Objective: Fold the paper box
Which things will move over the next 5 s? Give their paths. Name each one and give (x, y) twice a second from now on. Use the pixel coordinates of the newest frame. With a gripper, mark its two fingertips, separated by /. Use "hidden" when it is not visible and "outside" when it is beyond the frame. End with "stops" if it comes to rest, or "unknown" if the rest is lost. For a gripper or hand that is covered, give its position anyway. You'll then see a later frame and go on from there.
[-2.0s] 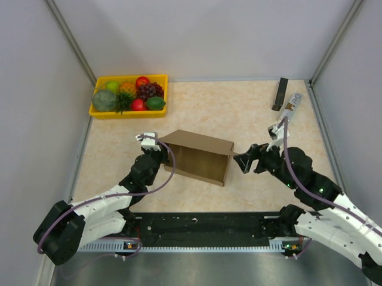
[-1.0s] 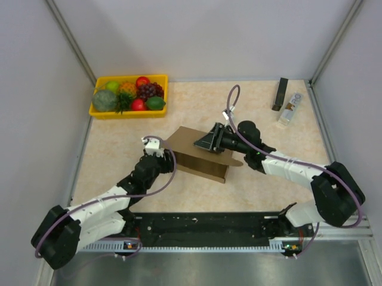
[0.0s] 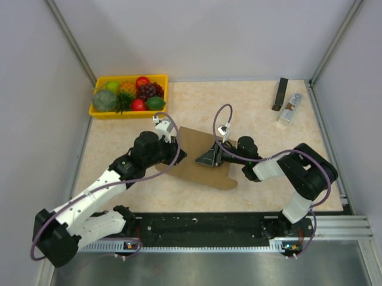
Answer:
brown cardboard box: (201, 157) (201, 157) (201, 157) (200, 157) (201, 153) (202, 152) (202, 152) (201, 150) (201, 149) (202, 152) (202, 156)
robot's left gripper: (183, 153)/(186, 153) (173, 143)/(177, 144) (183, 156)/(183, 156) (173, 144)/(174, 144) (176, 149)/(178, 149) (165, 144)/(177, 144) (168, 151)/(179, 150) (171, 146)/(180, 146) (170, 137)/(177, 136) (170, 158)/(178, 155) (154, 149)/(166, 147)
robot's right gripper: (195, 159)/(198, 158) (201, 155)/(204, 154) (211, 170)/(212, 170) (214, 161)/(215, 161) (219, 156)/(219, 156) (227, 144)/(236, 145) (224, 163)/(235, 161) (222, 163)/(232, 164) (222, 154)/(231, 160) (220, 160)/(233, 160) (217, 174)/(231, 159)

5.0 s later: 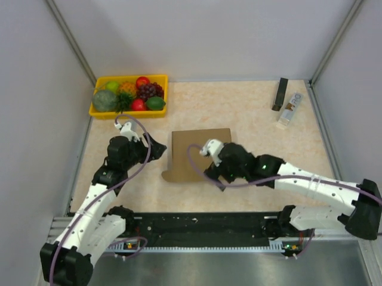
brown cardboard box: (202, 156) (203, 156) (203, 156) (203, 149) (202, 142) (202, 140) (202, 139) (203, 142) (203, 148) (203, 153) (202, 155)
robot's left gripper: (153, 149)/(165, 146) (137, 158)/(152, 151) (136, 161)/(151, 154) (138, 162)/(152, 156) (135, 154)/(149, 150) (130, 152)/(146, 148) (150, 139)/(162, 146) (160, 127)/(169, 139) (167, 130)/(169, 134) (168, 134)/(168, 134) (165, 139)/(165, 139)
robot's right gripper: (214, 179)/(226, 161) (202, 190)/(202, 174) (199, 179)/(199, 170) (202, 167)/(202, 166) (197, 144)/(197, 144) (200, 139)/(200, 139) (200, 133)/(200, 132) (200, 135)/(200, 134) (201, 136)/(202, 135) (198, 142)/(203, 130) (207, 141)/(223, 128)

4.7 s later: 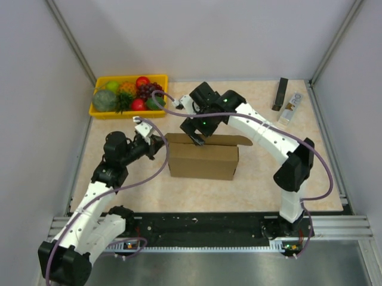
robot's right gripper: (197, 143)/(207, 129) (227, 141)/(245, 132) (238, 142)/(244, 139) (238, 144)/(238, 143) (235, 142)/(236, 142) (235, 138)/(235, 138) (237, 143)/(238, 143) (237, 144)/(237, 144) (233, 144)/(234, 144) stops

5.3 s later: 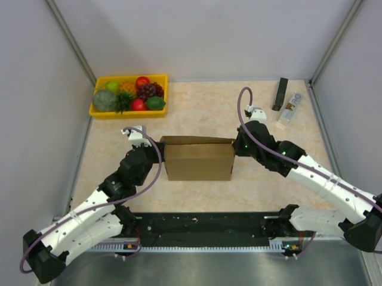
brown cardboard box: (198, 158) (198, 159) (198, 159) (198, 159) (198, 161) (198, 161) (199, 160) (204, 158) stops
robot's left gripper: (165, 143)/(165, 143) (164, 146)/(164, 146) (165, 146)/(165, 146) (165, 145)/(165, 145) (165, 150)/(165, 150) (164, 153)/(164, 153) (165, 152)/(165, 152) (174, 143)/(175, 143) (175, 144)/(175, 144) (172, 149)/(178, 150) (162, 150)/(171, 151)
robot's right gripper: (233, 144)/(233, 144) (233, 145)/(233, 145) (233, 145)/(233, 145) (233, 145)/(233, 145) (232, 146)/(233, 146) (233, 147)/(233, 147) (233, 146)/(233, 146) (239, 145)/(240, 145) stops

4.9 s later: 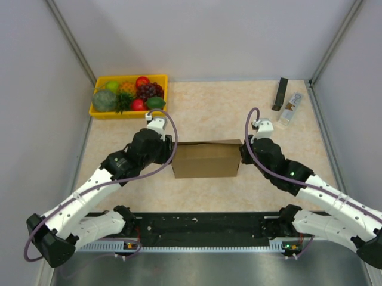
robot's left gripper: (163, 151)/(173, 152) (167, 151)/(173, 153) (171, 151)/(171, 151) (170, 151)/(170, 151) (171, 147)/(171, 147) (172, 150)/(172, 150) (173, 152)/(173, 152) (168, 150)/(172, 151) (159, 145)/(169, 150) (161, 147)/(167, 151) (164, 152)/(164, 152)
robot's right gripper: (240, 147)/(240, 147) (240, 147)/(240, 147) (239, 147)/(239, 147) (239, 147)/(239, 147) (238, 147)/(239, 147) (232, 151)/(244, 149) (228, 154)/(243, 152) (227, 150)/(241, 148) stops

